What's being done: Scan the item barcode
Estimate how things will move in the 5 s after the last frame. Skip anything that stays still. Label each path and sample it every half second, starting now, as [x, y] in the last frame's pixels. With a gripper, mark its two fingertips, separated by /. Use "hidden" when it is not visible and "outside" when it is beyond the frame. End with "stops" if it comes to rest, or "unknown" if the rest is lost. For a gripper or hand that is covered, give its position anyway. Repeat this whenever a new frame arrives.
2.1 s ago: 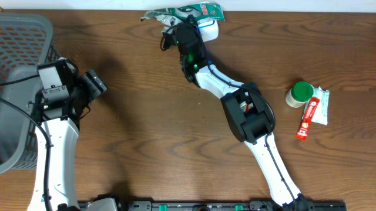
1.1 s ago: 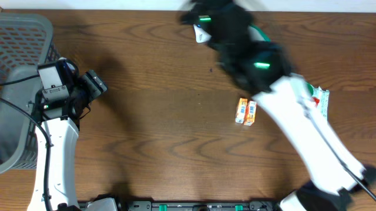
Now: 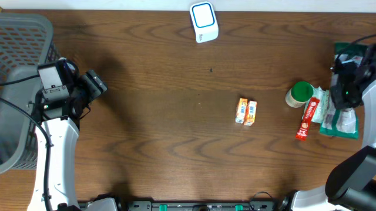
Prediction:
green and white pouch: [345, 90] [333, 87] [327, 85] [329, 84] stops
orange tissue pack: [251, 113] [251, 113] [251, 113] [251, 113] [251, 113] [251, 113] [251, 113] [253, 112] [250, 106] [229, 106] [208, 107]
robot's right gripper: [341, 100]/[344, 100] [323, 100]/[354, 93] [321, 84]/[353, 81] [279, 75]/[292, 80] [248, 107]/[264, 110] [249, 110]/[261, 112] [250, 111]/[259, 114] [255, 114]/[257, 114] [256, 99]/[257, 99] [229, 94]/[230, 95] [200, 106]/[203, 106]

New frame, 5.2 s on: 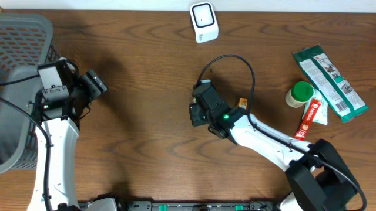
orange tissue pack: [200, 107] [201, 107] [201, 107] [201, 107] [200, 107] [199, 108] [198, 108] [200, 109] [213, 99] hidden hidden
robot's right gripper: [191, 110]/[202, 108] [192, 107]/[211, 101] [214, 93]/[223, 94] [205, 103]/[210, 104] [204, 107]/[209, 108] [203, 109]/[208, 110] [202, 110]/[206, 110] [202, 110]/[203, 110] [220, 99]/[220, 99] [253, 55]/[253, 55] [237, 14]/[237, 14]

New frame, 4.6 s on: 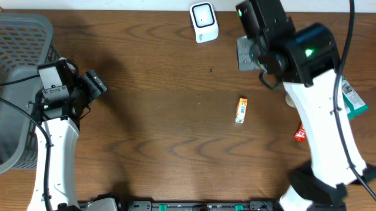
orange tissue pack: hidden hidden [250, 42] [250, 42] [248, 40] [222, 21] [196, 9] [253, 18] [329, 40] [357, 106] [342, 122]
robot's right gripper: [256, 48]/[256, 48] [227, 14]/[227, 14] [224, 35]/[241, 30] [270, 28]/[291, 35] [242, 37]/[253, 41] [229, 28]/[229, 28] [193, 8]/[194, 8] [214, 17]/[214, 17] [335, 38]/[336, 39] [352, 106]/[353, 107] [326, 97]/[350, 116]

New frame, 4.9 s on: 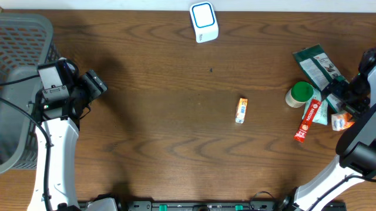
orange tissue pack: [344, 121] [336, 127] [331, 130] [331, 130] [331, 130] [331, 130] hidden hidden hidden [331, 130] [331, 130]
orange tissue pack: [241, 110] [241, 110] [241, 110] [239, 110] [228, 110] [218, 111] [221, 100] [234, 81] [244, 66] hidden hidden
robot's right gripper: [324, 101]/[348, 120] [323, 90]/[339, 103] [275, 76]/[289, 82] [255, 105]/[255, 106] [229, 111]/[230, 112] [221, 111]/[229, 112] [213, 108]/[220, 110] [223, 108]/[223, 108] [252, 48]/[252, 48] [236, 5]/[237, 4] [215, 7]/[215, 7]

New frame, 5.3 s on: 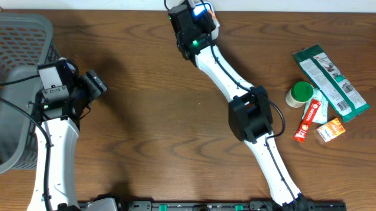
orange tissue pack: [210, 19] [219, 24] hidden [322, 82] [340, 108] stops
robot's right gripper: [209, 17]/[209, 16] [217, 22]/[217, 21] [275, 36]/[275, 36] [330, 82]/[330, 82] [310, 91]/[340, 101] [300, 87]/[327, 99] [279, 79]/[302, 88] stops

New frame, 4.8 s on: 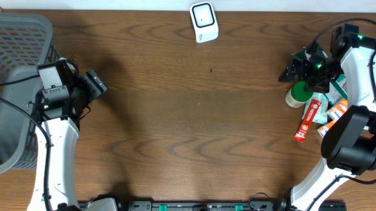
robot's right gripper: [281, 80]/[304, 89] [281, 80]/[304, 89] [281, 80]/[305, 89] [297, 66]/[329, 69] [299, 122]/[349, 103] [312, 172]/[368, 153] [299, 132]/[353, 122] [283, 116]/[328, 111] [269, 118]/[303, 113] [267, 122]/[299, 118] [269, 121]/[302, 118]

